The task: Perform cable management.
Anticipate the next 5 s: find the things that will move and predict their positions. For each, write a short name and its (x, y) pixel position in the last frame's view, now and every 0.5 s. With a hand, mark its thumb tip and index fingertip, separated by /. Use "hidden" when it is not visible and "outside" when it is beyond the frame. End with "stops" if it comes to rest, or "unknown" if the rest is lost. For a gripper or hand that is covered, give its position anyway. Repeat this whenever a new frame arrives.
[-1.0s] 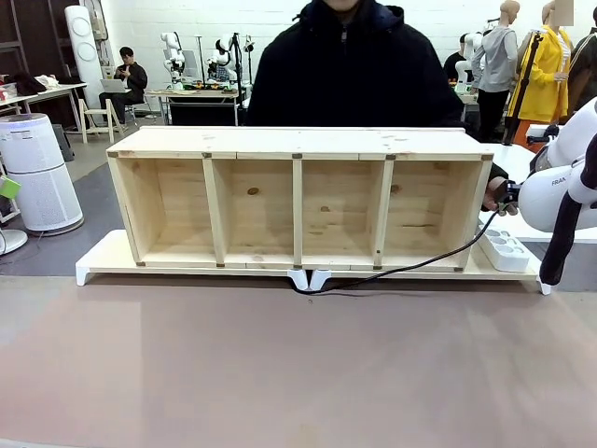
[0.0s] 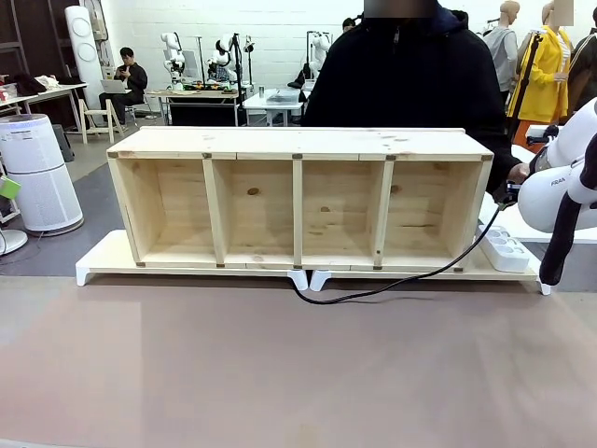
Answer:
black power cable with plug: (423, 276) (437, 279) (455, 301) (467, 344) (465, 359) (476, 362) stops
human hand on the right: (515, 183)/(525, 187) (527, 175)/(537, 180) outside (504, 208)/(514, 216) (490, 222)/(503, 228) (492, 239)/(513, 243) (498, 248)/(521, 249) (499, 244)/(518, 245) (501, 240)/(515, 241) (501, 241)/(514, 245) (490, 202)/(498, 202)

